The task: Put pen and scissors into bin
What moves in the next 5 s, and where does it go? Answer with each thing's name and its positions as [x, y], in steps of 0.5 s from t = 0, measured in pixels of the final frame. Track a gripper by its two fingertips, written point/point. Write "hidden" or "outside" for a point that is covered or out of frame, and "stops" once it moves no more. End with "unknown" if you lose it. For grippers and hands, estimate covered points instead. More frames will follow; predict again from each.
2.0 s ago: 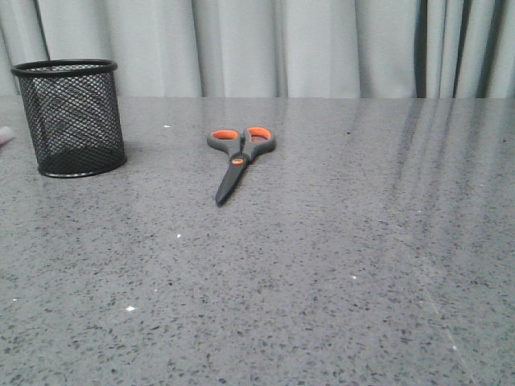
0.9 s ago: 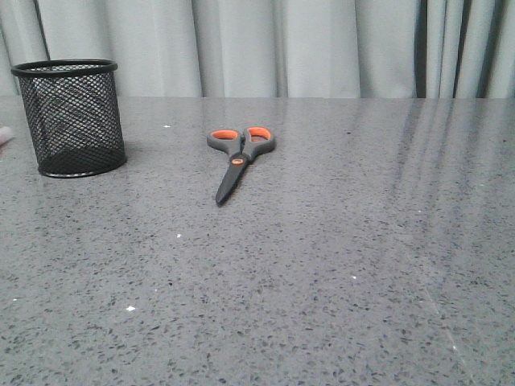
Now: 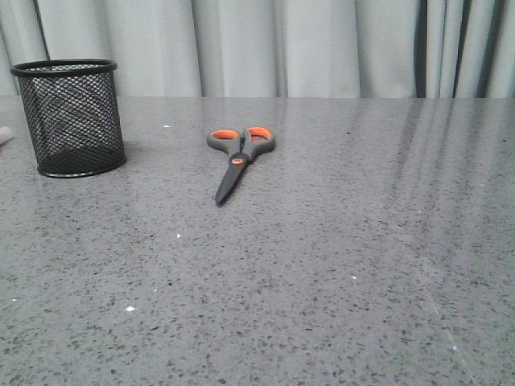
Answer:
robot's left gripper: outside outside outside outside outside outside outside outside/[13, 135] outside/[11, 165] outside/[11, 166] outside/[10, 174]

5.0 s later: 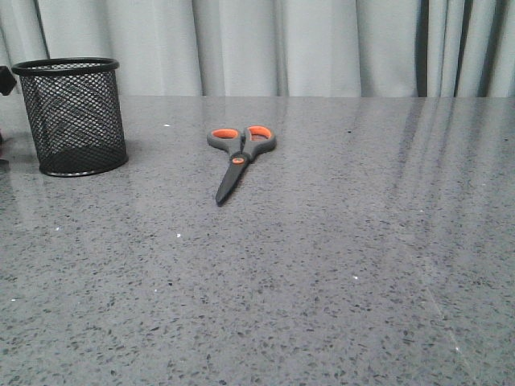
pink pen with clear cap: [1, 145] hidden hidden hidden [65, 33] [81, 43] [80, 70] [73, 101] stops
robot's left gripper: outside/[10, 174] outside outside outside [95, 43]/[102, 42] [105, 59]/[113, 59] [105, 59]/[114, 58] [87, 31]/[115, 28] outside stops
robot's right gripper: outside outside outside outside outside outside outside outside outside outside [460, 2]/[499, 37]

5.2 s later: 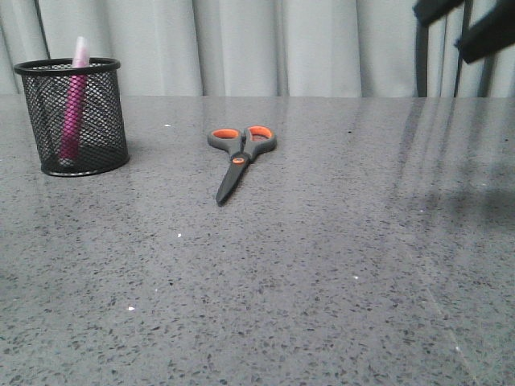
grey and orange scissors: [239, 157] [239, 157] [239, 157] [239, 157] [239, 157] [239, 157] [234, 102] [199, 47] [119, 8] [67, 14] [81, 35]
robot's right gripper: [434, 2]/[472, 37] [316, 41]/[361, 50] [234, 102]/[273, 106] [221, 149]/[258, 149] [229, 159]/[265, 157] [224, 165]/[260, 162] [232, 158]/[252, 156] outside outside outside outside

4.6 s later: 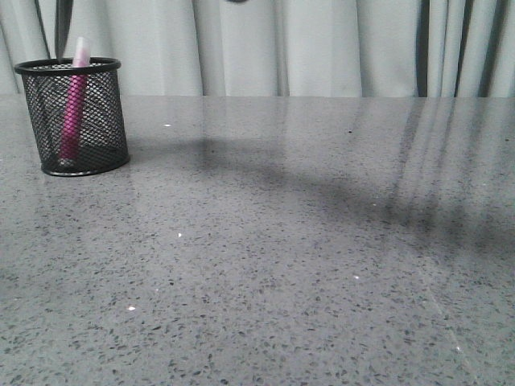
pink pen with clear cap: [75, 102] [75, 102] [75, 102] [75, 102] [69, 103] [59, 104] stops
grey and orange scissors: [64, 20] [85, 39] [89, 47] [93, 56] [85, 65] [69, 71] stops
robot's right gripper: outside outside [81, 21]/[102, 23] [82, 30]/[103, 32] [80, 36]/[106, 38] [72, 27]/[107, 31] outside outside outside stops

